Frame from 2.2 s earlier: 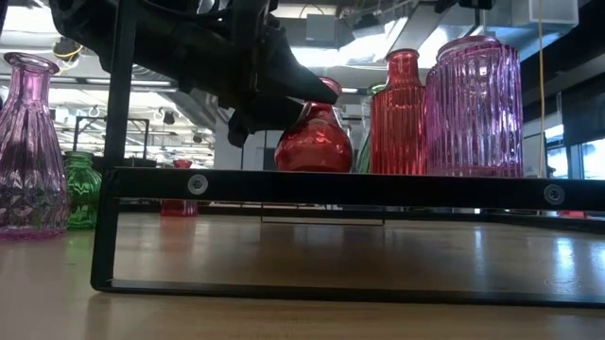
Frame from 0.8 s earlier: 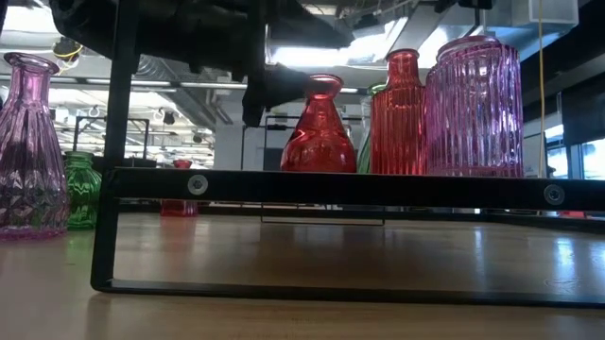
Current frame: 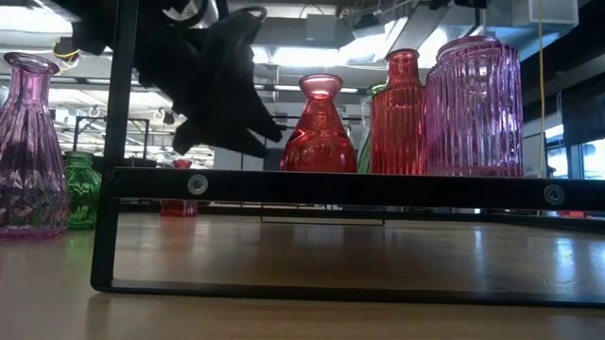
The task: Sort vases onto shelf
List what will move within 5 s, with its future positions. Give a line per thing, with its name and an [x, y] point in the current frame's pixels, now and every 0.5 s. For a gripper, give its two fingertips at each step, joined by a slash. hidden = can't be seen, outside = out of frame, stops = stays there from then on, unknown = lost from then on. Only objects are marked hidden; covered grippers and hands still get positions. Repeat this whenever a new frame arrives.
robot's left gripper: [268, 152]/[279, 138] [269, 166]/[277, 155] [286, 148]/[293, 135] [295, 136]/[301, 121] [300, 129]/[306, 114] [306, 122]/[312, 107] [295, 141]/[302, 128] [240, 90]/[245, 80] [197, 53]/[201, 47] [194, 79]/[199, 73] [186, 105]/[195, 100]
robot's right gripper: outside/[430, 3] outside/[431, 3] outside/[430, 3] outside/[430, 4] outside/[430, 4] outside/[430, 4] outside/[430, 5] [409, 4]/[413, 11] [361, 14]/[366, 22] outside outside

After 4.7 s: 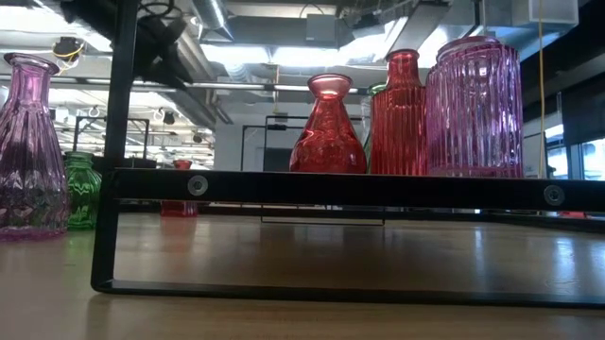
red tapered ribbed vase: [180, 191] [180, 191] [180, 191] [180, 191] [178, 191] [181, 165] [190, 102] [224, 96] [246, 97] [250, 108] [254, 120]
robot's left gripper: [188, 89]/[193, 84] [173, 137]/[188, 129] [170, 151]/[183, 147] [172, 164]/[187, 161] [173, 169]/[180, 168] [171, 156]/[172, 156] [189, 76]/[189, 75] [234, 49]/[236, 48] [229, 71]/[231, 70] [233, 86]/[241, 81] [250, 80]/[258, 75]
robot's right gripper: outside outside outside outside outside outside outside outside/[416, 5] [420, 4]/[424, 10] [435, 0]/[439, 6] outside/[441, 5]

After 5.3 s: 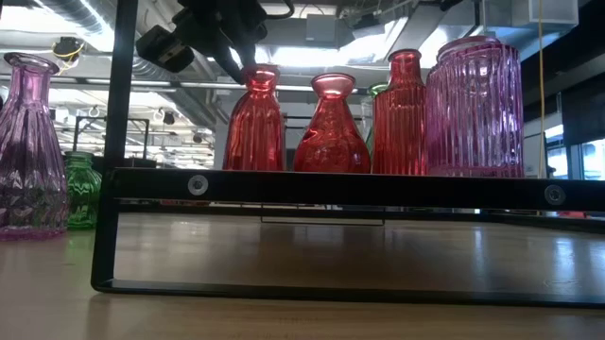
small green glass vase: [77, 193] [77, 193] [77, 193] [77, 193] [77, 193] [77, 193] [76, 193] [72, 193] [68, 193] stops
robot's left gripper: [243, 82]/[251, 77] [255, 72]/[263, 65] [255, 72]/[263, 66] [267, 61]/[275, 54] [148, 74]/[153, 72] [82, 115]/[86, 115] [78, 152]/[88, 151] [68, 152]/[81, 150] [65, 147]/[78, 144] [57, 154]/[69, 150] [56, 143]/[69, 139]

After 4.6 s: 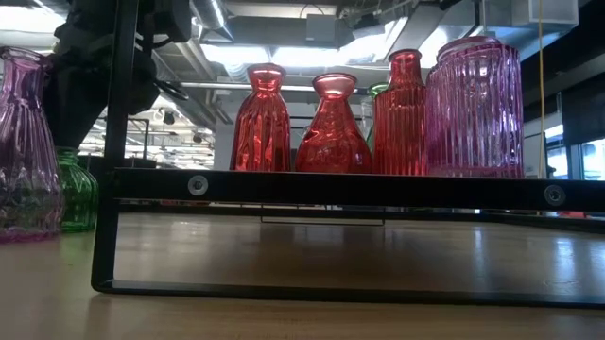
small green glass vase: [64, 193] [63, 193] [58, 193] [72, 182] [147, 131] [258, 109] [285, 123] [299, 124] [310, 125] [312, 137] [314, 154]
robot's left gripper: [57, 153]/[69, 149] [49, 142]/[62, 138] [43, 157]/[56, 154] [49, 159]/[50, 158] [139, 96]/[140, 96] [248, 81]/[249, 80] [279, 99]/[279, 99] [298, 102]/[303, 97] [301, 101]/[306, 96] [305, 105]/[311, 100] [308, 119]/[314, 115]

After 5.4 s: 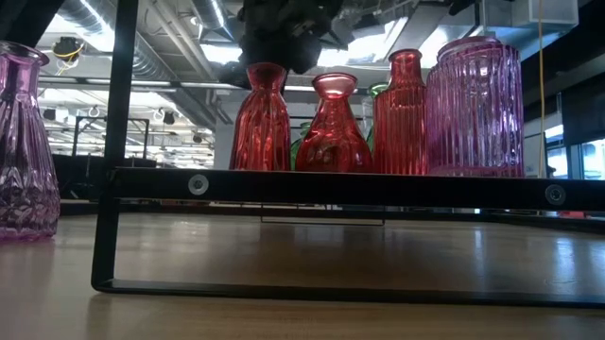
small green glass vase: [314, 154] [314, 154] [320, 154] [324, 154] [328, 154] stops
robot's left gripper: [271, 114]/[274, 112] [273, 145]/[273, 145] [303, 138]/[303, 138] [303, 137]/[303, 137] [306, 134]/[306, 134] [253, 79]/[253, 79] [173, 2]/[173, 2] [75, 20]/[75, 20] [61, 21]/[63, 12] [21, 55]/[31, 34] outside
robot's right gripper: [446, 3]/[450, 10] [446, 3]/[450, 10] [446, 3]/[450, 10] [446, 3]/[450, 10] [446, 3]/[450, 10] [444, 2]/[448, 9] outside outside outside stops

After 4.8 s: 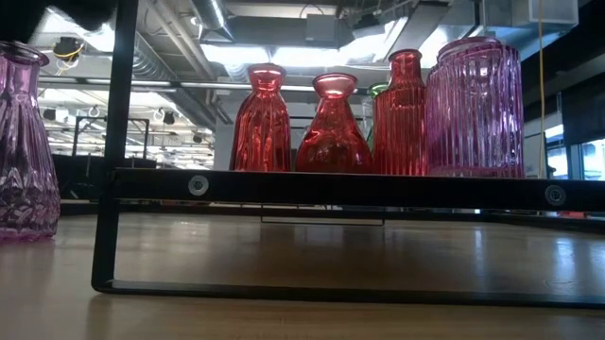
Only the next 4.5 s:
tall pink glass vase: [13, 151] [13, 151] [16, 152] [22, 144] [53, 116] [155, 68] [235, 53] [279, 69] [323, 87] [350, 86]
robot's left gripper: [0, 57]/[21, 41] outside/[17, 32] [1, 72]/[30, 61] [19, 66]/[22, 65] [46, 24]/[47, 23] outside outside outside outside outside

